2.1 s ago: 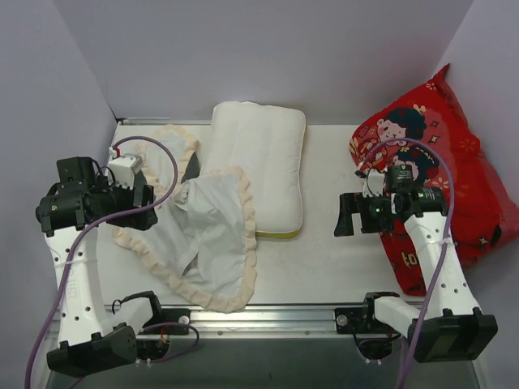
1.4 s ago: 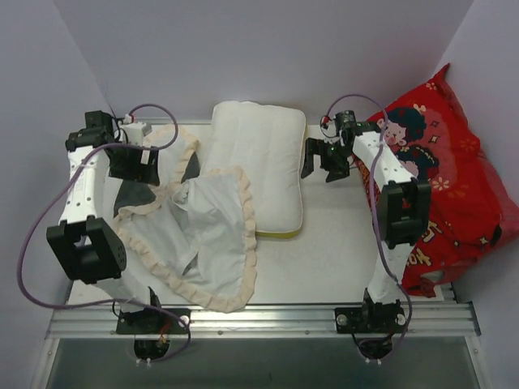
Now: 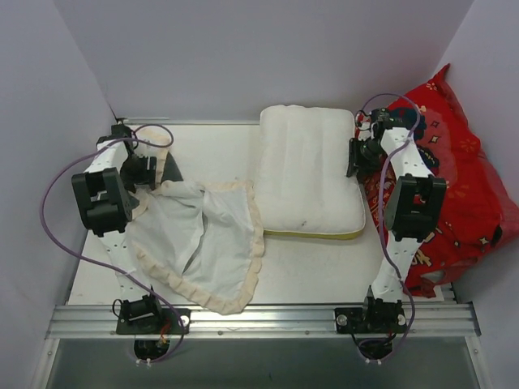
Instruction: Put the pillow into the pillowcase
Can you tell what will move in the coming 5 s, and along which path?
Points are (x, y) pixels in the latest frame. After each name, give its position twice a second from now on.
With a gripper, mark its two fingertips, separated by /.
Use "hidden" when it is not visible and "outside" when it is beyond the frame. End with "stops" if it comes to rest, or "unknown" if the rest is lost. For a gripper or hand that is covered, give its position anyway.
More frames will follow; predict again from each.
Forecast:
white pillowcase with cream ruffles: (191, 227) (190, 227) (184, 218) (179, 189) stops
robot's left gripper: (137, 192)/(155, 191) (154, 163)/(176, 168) (171, 184)/(179, 186) (165, 156)/(185, 158) (189, 188)/(203, 192) (191, 190)/(200, 193) (195, 189)/(195, 189) (182, 183)/(182, 183) (188, 188)/(189, 188) (185, 185)/(186, 185) (179, 182)/(179, 182)
robot's right gripper: (348, 176)/(357, 177) (306, 178)/(329, 170) (302, 206)/(323, 201) (326, 207)/(348, 194) (330, 204)/(351, 194) (331, 203)/(352, 195) (331, 203)/(352, 195) (331, 198)/(352, 186) (329, 197)/(350, 184) (329, 198)/(350, 185) (324, 198)/(343, 181)

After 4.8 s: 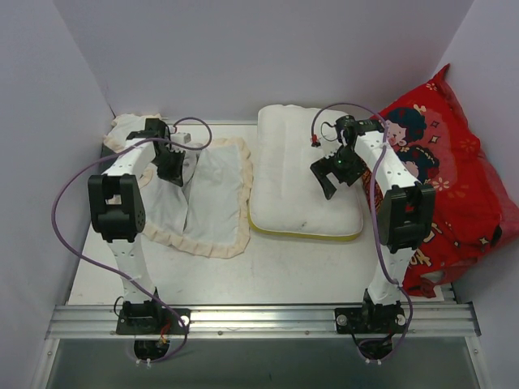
white pillow with yellow edge: (307, 172) (307, 172) (305, 172) (299, 170) (291, 165) (278, 189) (284, 206) (284, 208) (284, 209) (284, 212) (278, 213)
robot's left gripper: (183, 185)/(183, 185) (179, 180)/(179, 180) (178, 186)/(178, 186) (179, 181)/(179, 181) (174, 179)/(174, 179) (176, 178)/(176, 178) (175, 182)/(175, 182) (177, 183)/(177, 183) (177, 183)/(177, 183) (198, 181)/(198, 181) (197, 185)/(197, 185)
robot's right gripper: (327, 199)/(348, 185) (318, 187)/(326, 163) (305, 197)/(302, 184) (305, 178)/(306, 177) (294, 157)/(297, 157) (266, 177)/(268, 176) (254, 194)/(273, 181) (265, 203)/(269, 179) (264, 200)/(264, 198) (274, 201)/(273, 199) (270, 212)/(269, 209)

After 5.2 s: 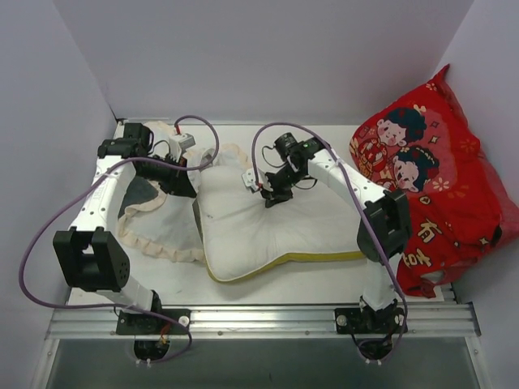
white pillow with yellow edge: (276, 214) (260, 203) (252, 181) (252, 178) (253, 182) (251, 179) (249, 178) (244, 178) stops
robot's left gripper: (197, 194)/(197, 194) (194, 197)/(194, 197) (191, 205)/(191, 205) (200, 199)/(200, 199) (199, 197)/(199, 197) (201, 200)/(201, 200) (200, 200)/(200, 200) (194, 194)/(194, 194) (177, 191)/(187, 197) (207, 201)/(215, 220) (213, 208)/(215, 211)
robot's right gripper: (266, 206)/(265, 204) (246, 193)/(245, 191) (243, 168)/(243, 166) (231, 171)/(233, 170) (241, 182)/(257, 173) (240, 248)/(237, 219) (216, 208)/(217, 205) (198, 218)/(201, 216) (228, 200)/(240, 190) (267, 227)/(280, 230) (242, 229)/(255, 234)

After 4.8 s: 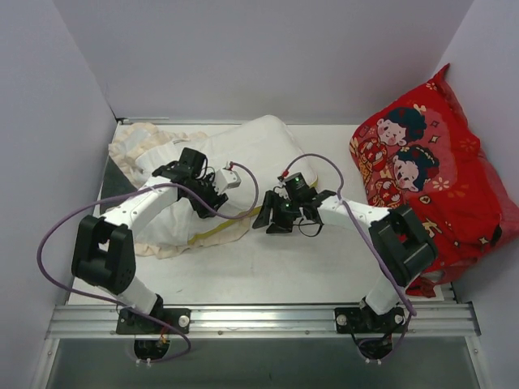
white pillow with yellow edge: (241, 178) (241, 178) (242, 176) (247, 183) (250, 183) (250, 183) (249, 182) (251, 183) (251, 185) (251, 189) (248, 216)
white pillowcase with cream ruffles: (177, 193) (177, 193) (182, 194) (180, 194) (180, 194) (180, 194) (181, 194) (182, 195) (182, 195) (181, 197) (174, 210)
robot's left gripper: (210, 204)/(215, 215) (216, 208)/(216, 209) (213, 208)/(213, 208) (209, 207)/(210, 209) (188, 186)/(200, 196) (175, 208)/(178, 209) (218, 191)/(218, 191) (193, 204)/(203, 209) (183, 145)/(198, 148) (196, 148)/(197, 148) (238, 156)/(240, 157)
robot's right gripper: (254, 227)/(267, 231) (239, 225)/(245, 228) (281, 213)/(282, 214) (291, 230)/(296, 232) (255, 176)/(261, 175) (214, 197)/(220, 198) (204, 204)/(210, 207) (227, 188)/(239, 193) (244, 140)/(265, 137) (252, 166)/(261, 163) (257, 196)/(259, 196)

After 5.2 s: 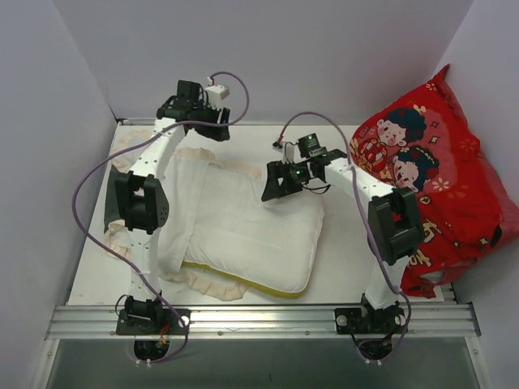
white pillow with yellow edge: (247, 229) (247, 229) (246, 229) (243, 231) (243, 219) (243, 212) (242, 206) (242, 200) (242, 199) (243, 197) (247, 191)
white pillowcase with cream ruffles: (171, 216) (171, 216) (172, 216) (174, 216) (181, 202) (185, 194) (193, 186) (197, 180) (193, 180) (193, 179) (196, 176)
robot's left gripper: (217, 133)/(230, 138) (214, 150)/(227, 161) (234, 171)/(240, 178) (269, 185)/(269, 185) (265, 151)/(277, 159) (204, 144)/(215, 153) (220, 171)/(220, 171) (258, 169)/(258, 169) (178, 149)/(193, 157) (130, 170)/(151, 180) (163, 230)/(170, 255)
robot's right gripper: (263, 199)/(276, 196) (292, 206)/(314, 207) (296, 213)/(311, 216) (295, 212)/(297, 213) (299, 193)/(307, 196) (277, 195)/(297, 196) (289, 212)/(299, 216) (284, 185)/(286, 186) (269, 188)/(292, 181) (221, 238)/(234, 213) (237, 215)/(239, 212)

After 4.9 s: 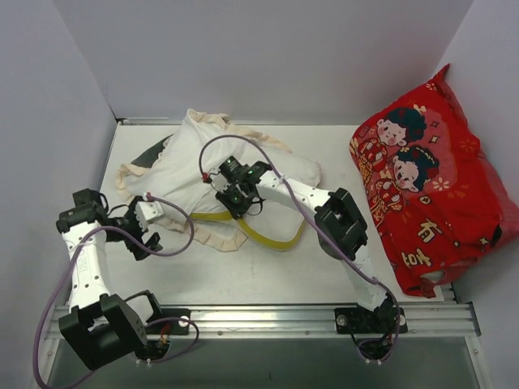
white pillow with yellow edge: (247, 193) (247, 188) (247, 187) (246, 192) (245, 199) (243, 207) (239, 218) (237, 225) (241, 226) (237, 228) (234, 229)
white pillowcase with cream ruffles: (195, 177) (196, 175) (199, 177) (199, 182) (197, 189) (195, 196) (194, 206) (191, 213) (187, 215) (185, 216) (183, 217)
robot's left gripper: (153, 222)/(163, 246) (203, 239)/(197, 264) (215, 233)/(215, 233) (252, 254)/(252, 254) (207, 202)/(213, 217) (204, 205)/(214, 216) (261, 215)/(261, 215) (247, 223)/(250, 233) (240, 158)/(252, 168) (227, 150)/(240, 160) (248, 173)/(248, 173)
robot's right gripper: (236, 216)/(238, 214) (235, 215)/(237, 212) (236, 213)/(238, 211) (227, 218)/(230, 217) (228, 225)/(239, 224) (289, 203)/(304, 208) (291, 217)/(297, 221) (288, 220)/(297, 226) (298, 175)/(315, 184) (289, 190)/(304, 200) (292, 196)/(294, 197)

